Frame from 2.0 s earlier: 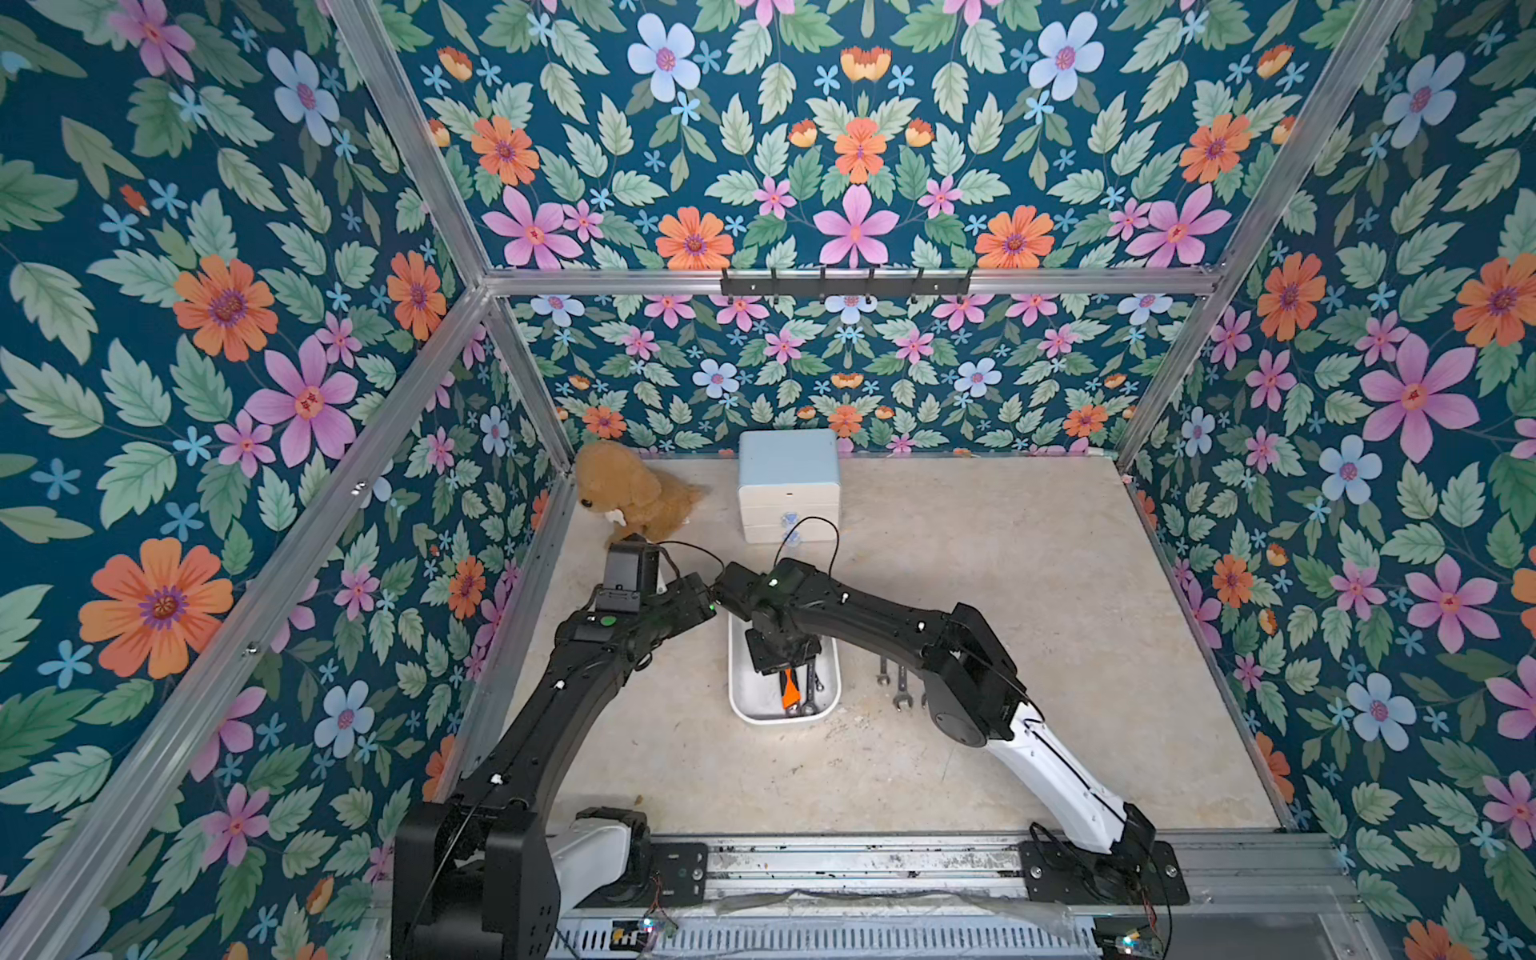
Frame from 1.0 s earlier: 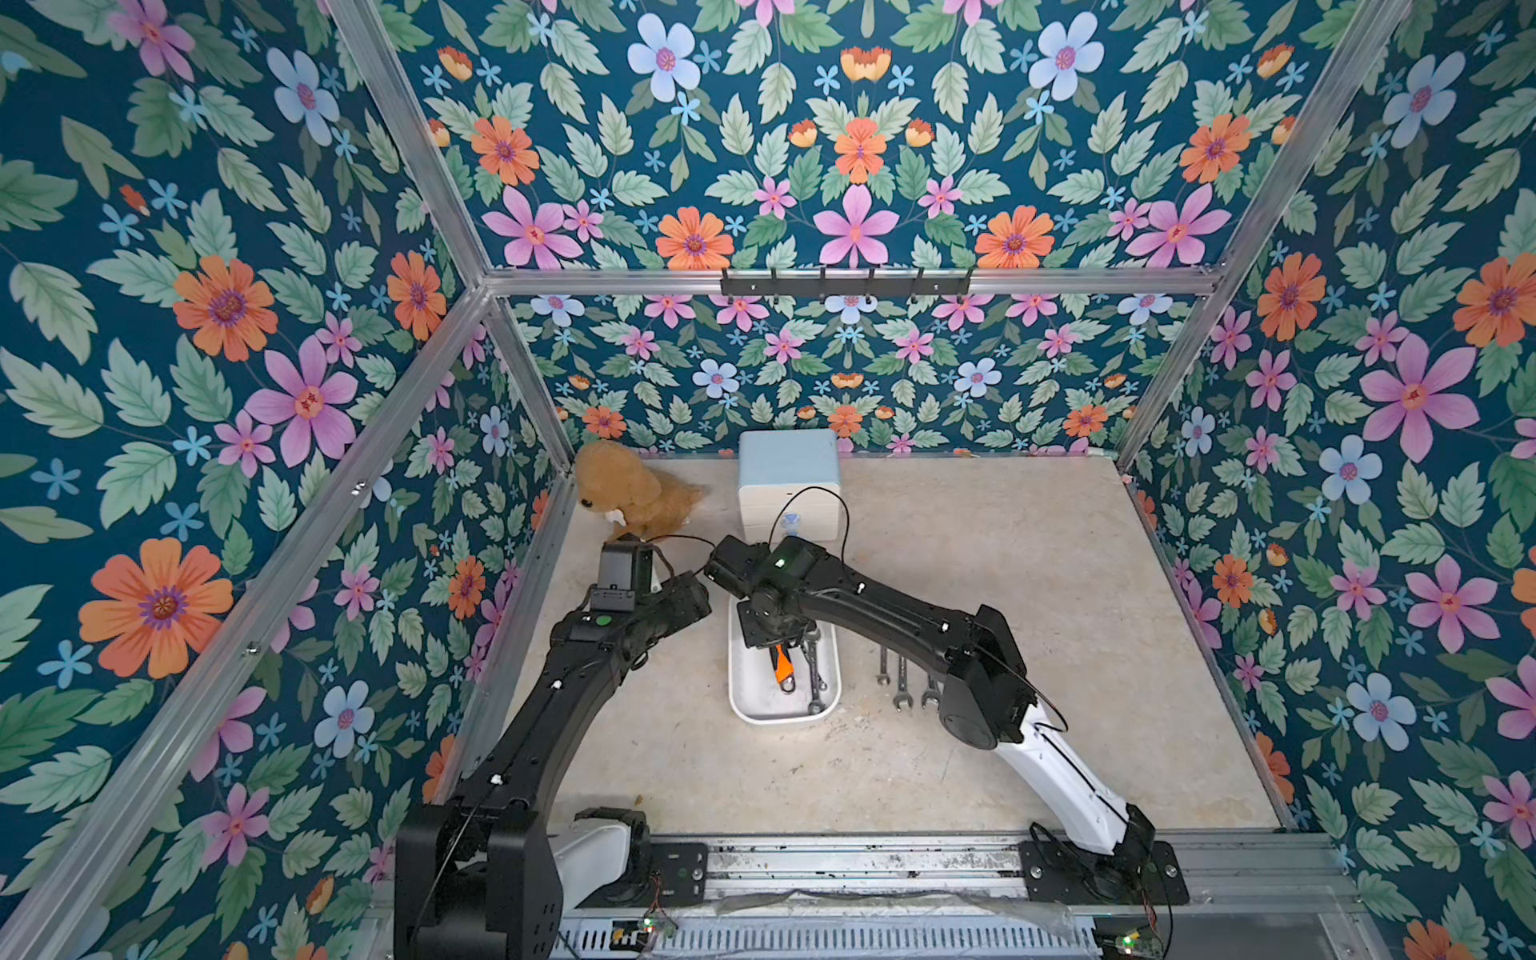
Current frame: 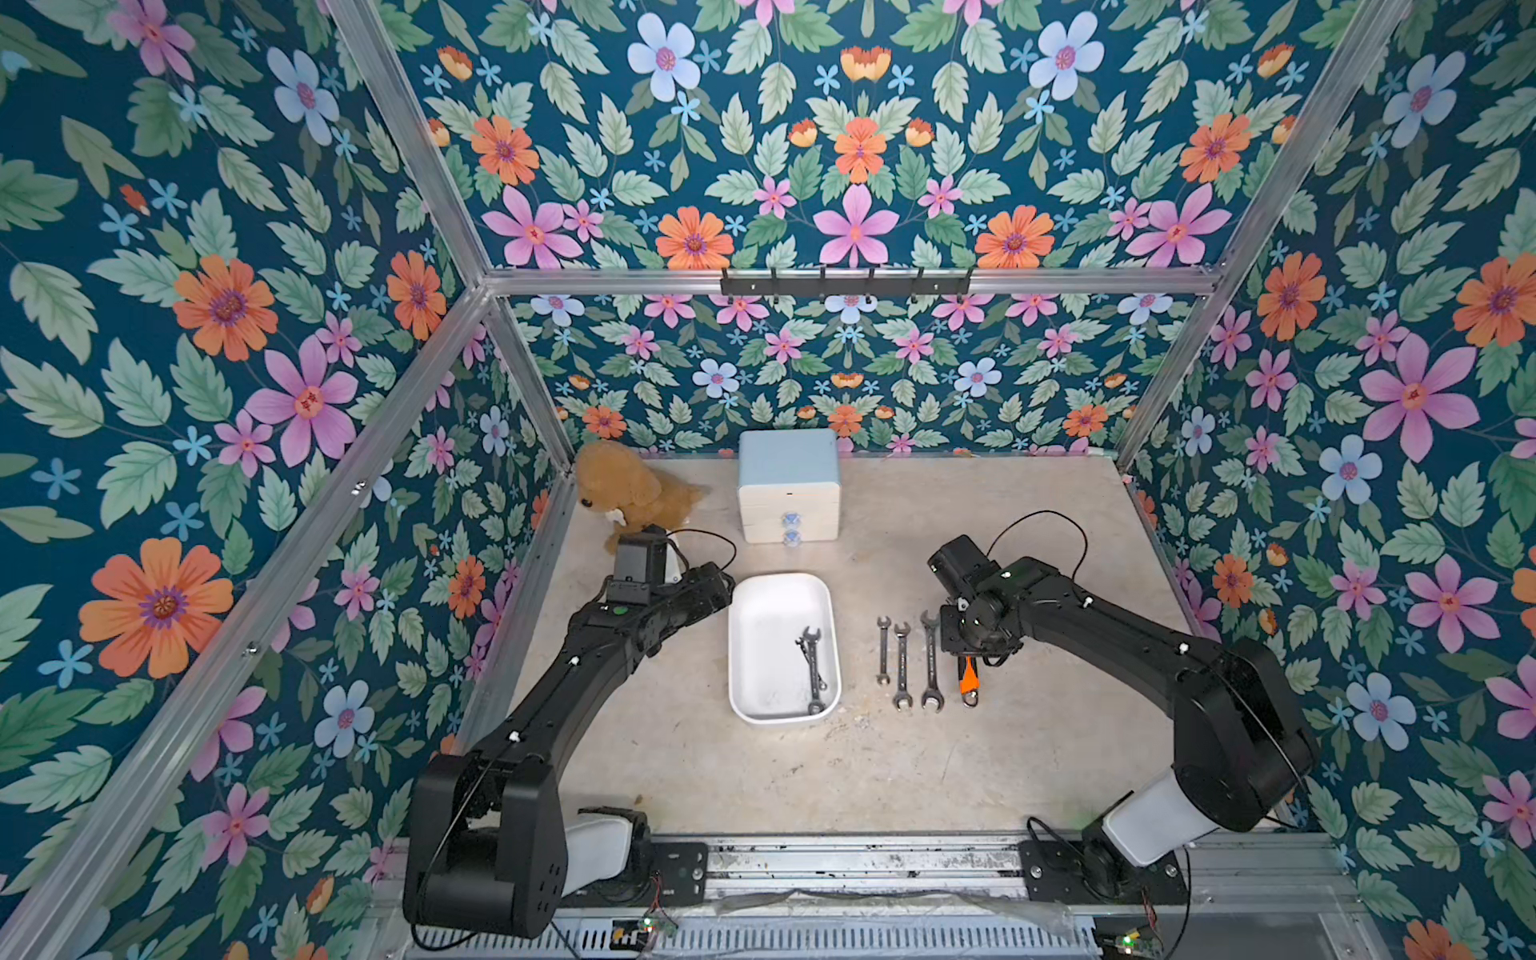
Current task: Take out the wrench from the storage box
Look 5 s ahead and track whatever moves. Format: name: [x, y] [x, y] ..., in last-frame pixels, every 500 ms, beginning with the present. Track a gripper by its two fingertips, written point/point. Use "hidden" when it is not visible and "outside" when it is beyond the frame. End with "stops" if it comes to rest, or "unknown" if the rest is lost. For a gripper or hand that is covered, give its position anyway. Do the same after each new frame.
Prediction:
robot's left gripper: [693, 603]/[732, 582] [699, 603]/[736, 581] [701, 614]/[734, 595] [714, 641]/[737, 627] stops
robot's right gripper: [955, 645]/[970, 646] [952, 656]/[965, 657] [950, 639]/[969, 640] [895, 619]/[918, 619] [790, 644]/[810, 640] [797, 666]/[820, 661] [796, 671]/[809, 669] [795, 656]/[802, 654] stops

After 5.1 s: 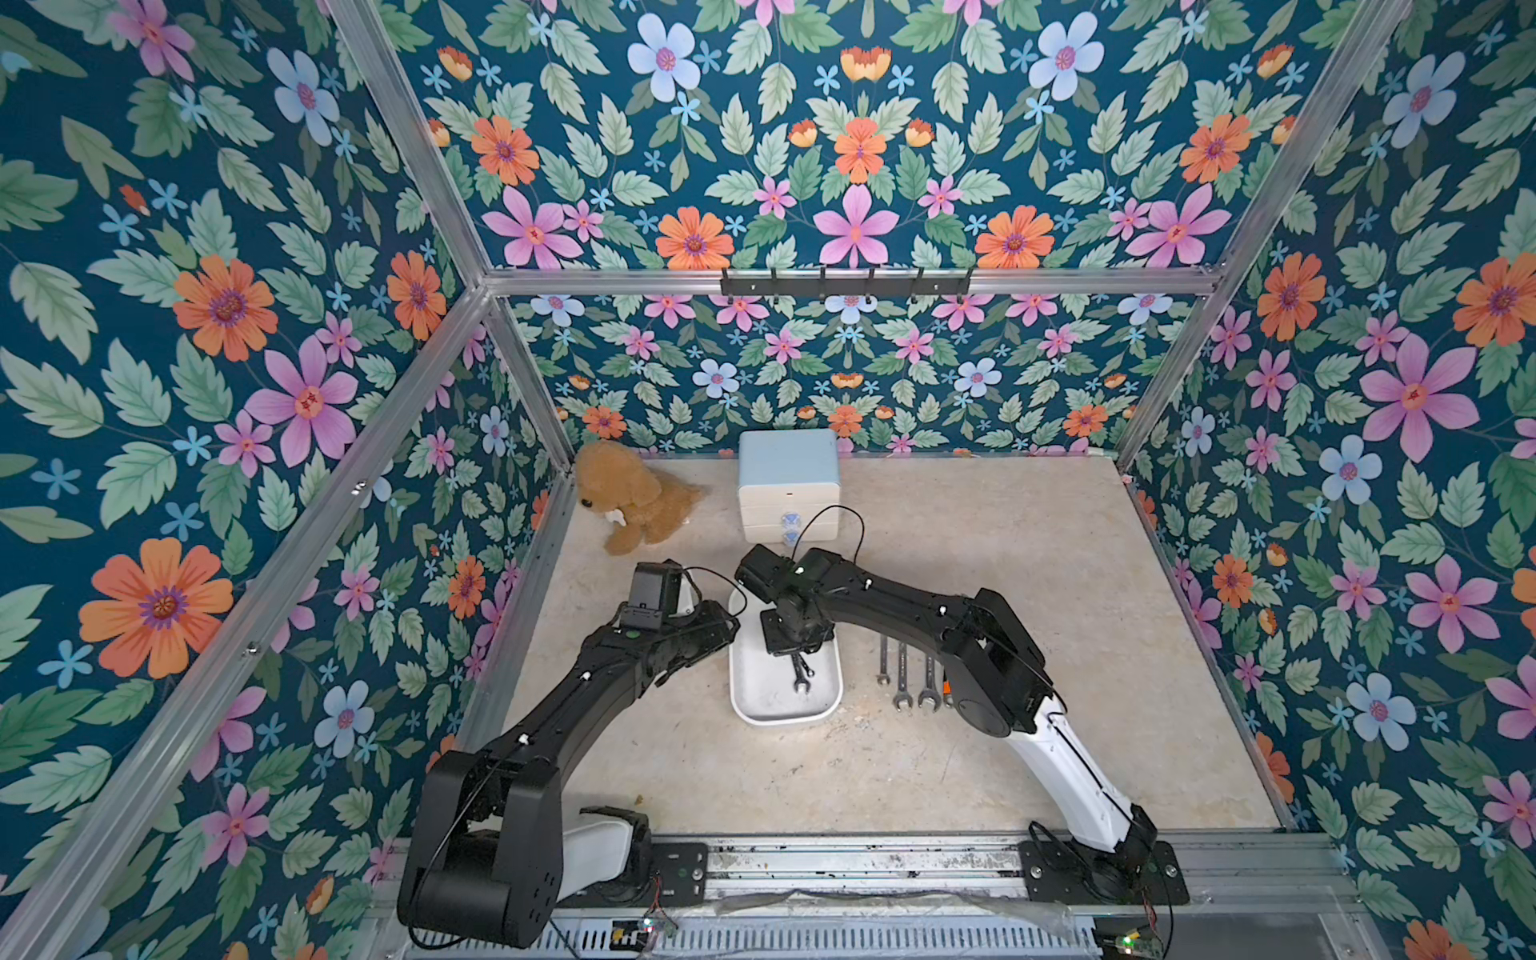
silver open-end wrench: [797, 653] [792, 643] [797, 624] [820, 636] [843, 648] [857, 655] stops
robot's right gripper: [788, 645]/[795, 644] [783, 636]/[790, 635] [788, 610]/[796, 609] [862, 629]/[869, 629] [851, 649]/[858, 649] [849, 640]/[866, 641] [781, 637]/[793, 633] [789, 652]/[803, 647] stops

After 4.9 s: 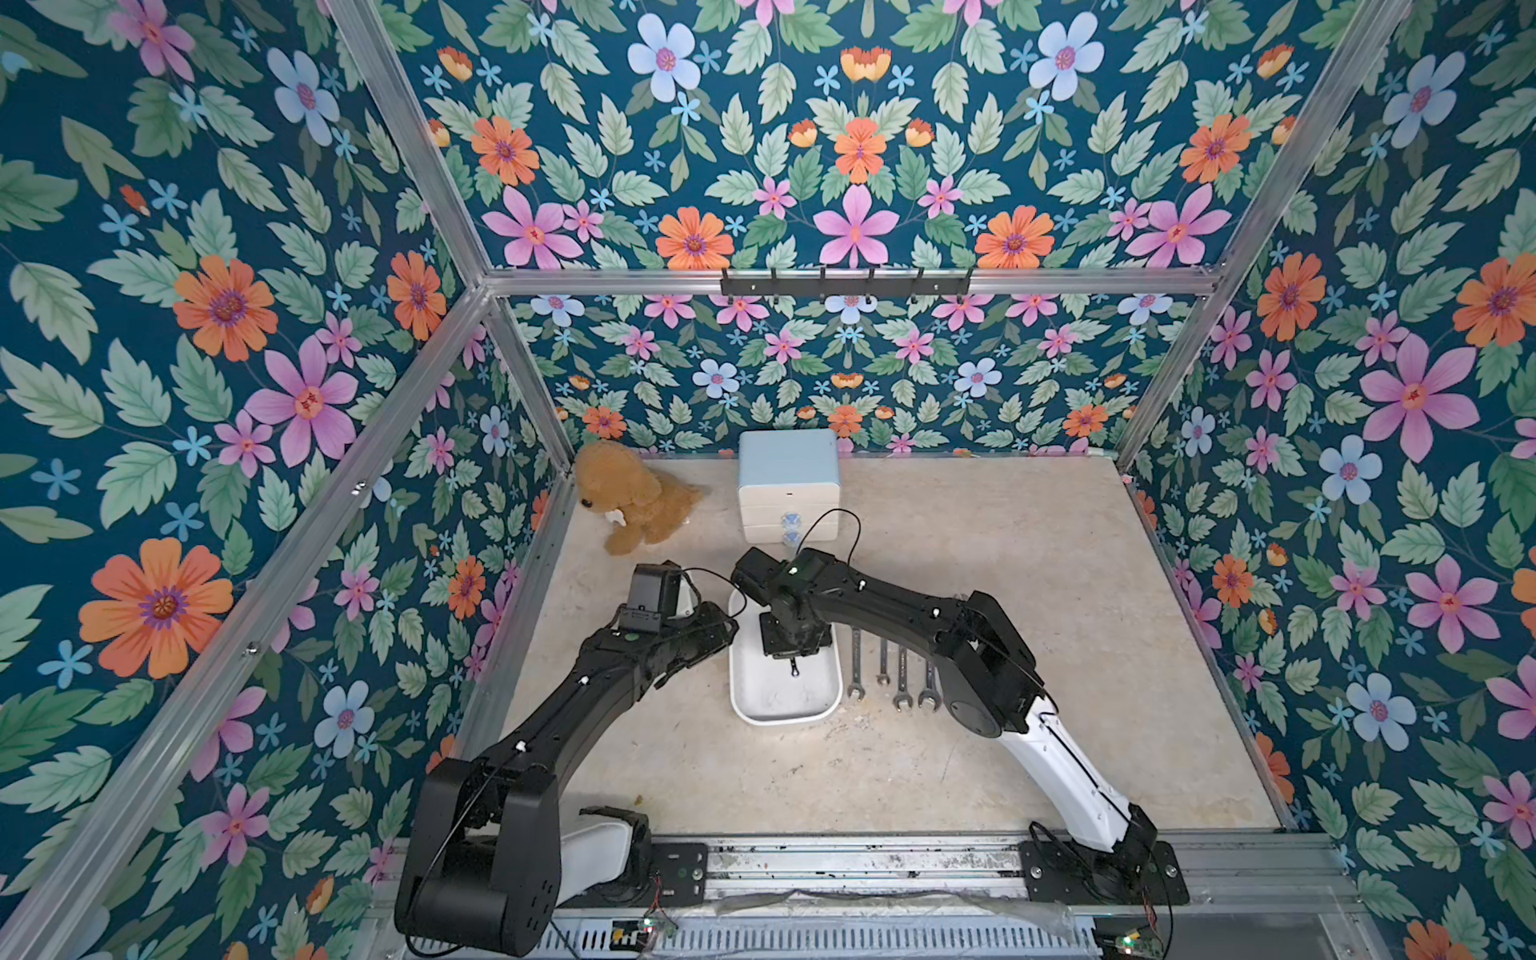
robot's right gripper: [787, 653]/[798, 652] [795, 656]/[801, 655] [790, 642]/[795, 641] [783, 652]/[798, 649] [792, 655]/[797, 654] [787, 639]/[791, 638] [787, 637]/[802, 633] [779, 632]/[793, 625] [786, 628]/[794, 624] [782, 619]/[786, 618] [779, 604]/[784, 602]

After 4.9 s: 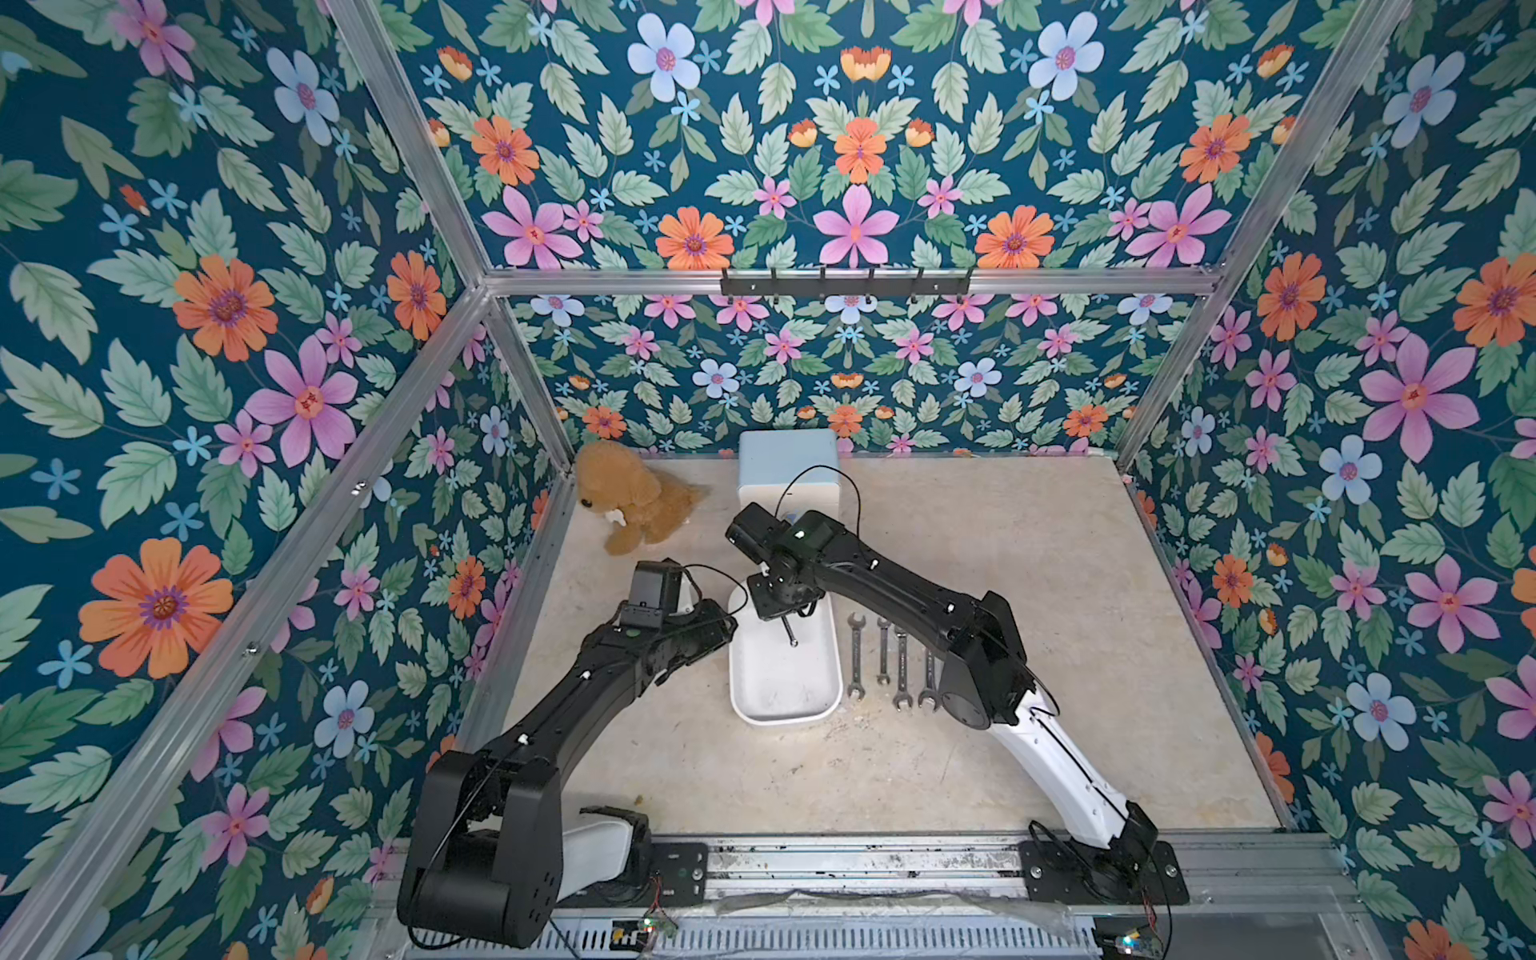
small silver wrench: [785, 622] [771, 644] [764, 657] [769, 654] [777, 650] [782, 648] [782, 648] [782, 648] [782, 647] [795, 646] [801, 646]
robot's right gripper: [776, 606]/[780, 604] [791, 609]/[803, 605] [757, 655]/[777, 646] [761, 667]/[775, 659] [776, 657]/[784, 654] [780, 652]/[787, 650] [778, 648]/[788, 645] [775, 645]/[794, 639] [775, 648]/[794, 642] [789, 653]/[800, 649] [804, 657]/[809, 656]

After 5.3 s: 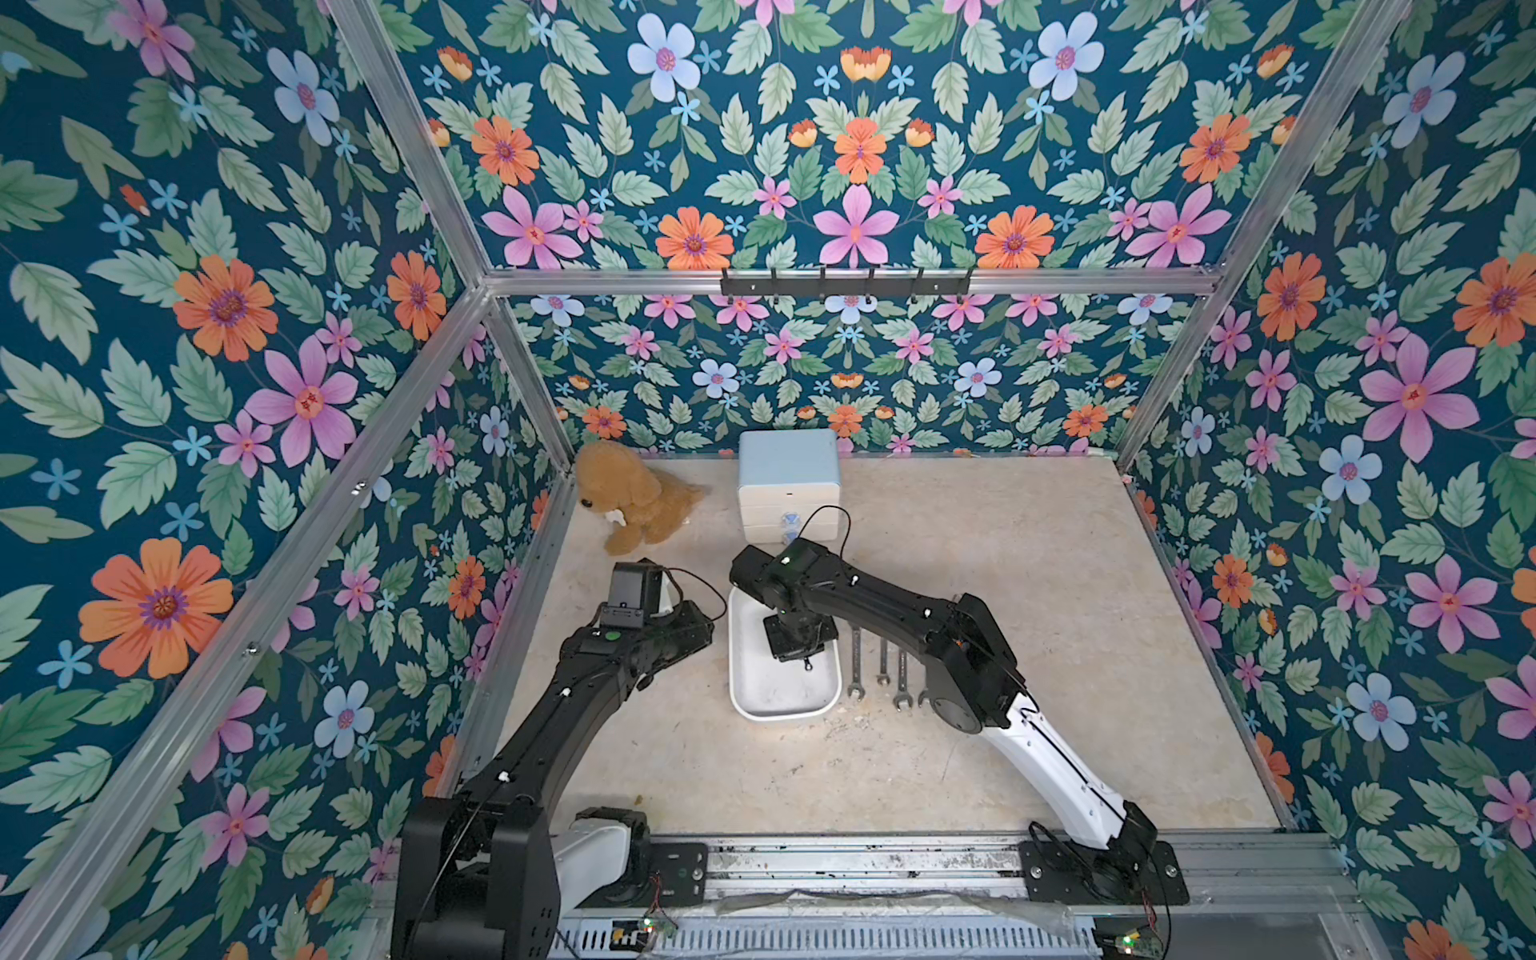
small silver wrench: [799, 646] [775, 638] [772, 632] [776, 636] [784, 644] [790, 648] [792, 648] [791, 641] [816, 634] [856, 646] [870, 660]
robot's right gripper: [802, 655]/[807, 653] [790, 636]/[794, 634] [772, 619]/[797, 621] [772, 627]/[801, 629] [789, 636]/[794, 636] [782, 642]/[795, 640] [794, 657]/[799, 656] [792, 647]/[797, 646] [796, 626]/[801, 625] [866, 657]/[871, 657] [858, 665]/[868, 665]

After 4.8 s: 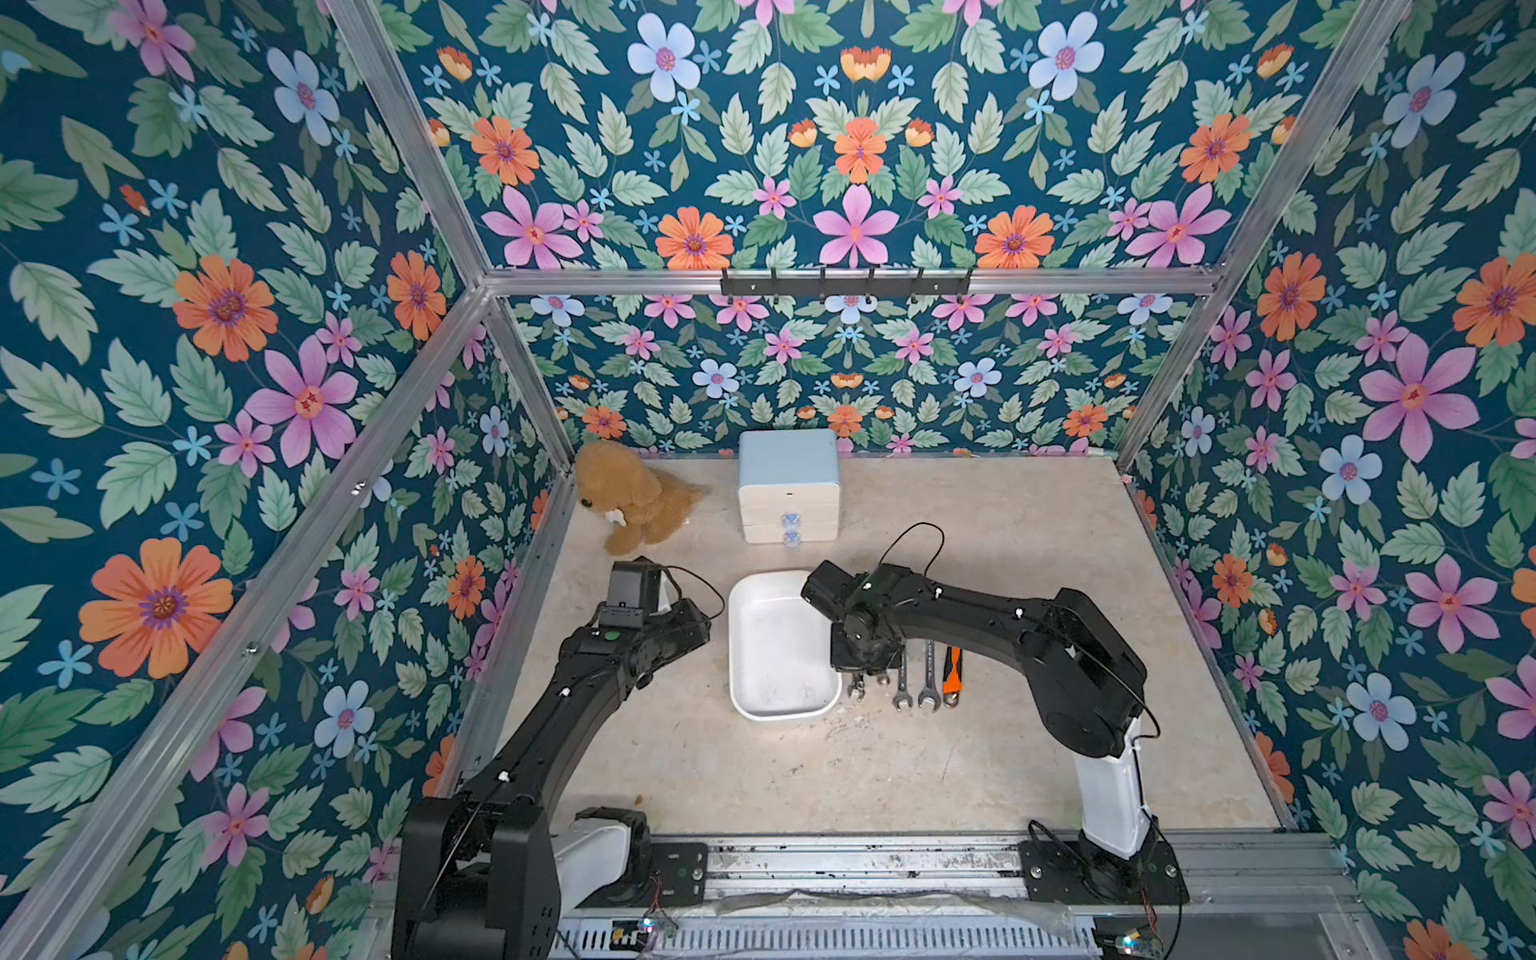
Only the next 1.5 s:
robot's left gripper: [687, 633]/[708, 622] [626, 610]/[681, 581] [590, 618]/[649, 598] [602, 592]/[659, 582]
robot's right gripper: [859, 666]/[864, 666] [866, 621]/[897, 621] [1037, 609]/[1081, 615] [1050, 584]/[1107, 600]

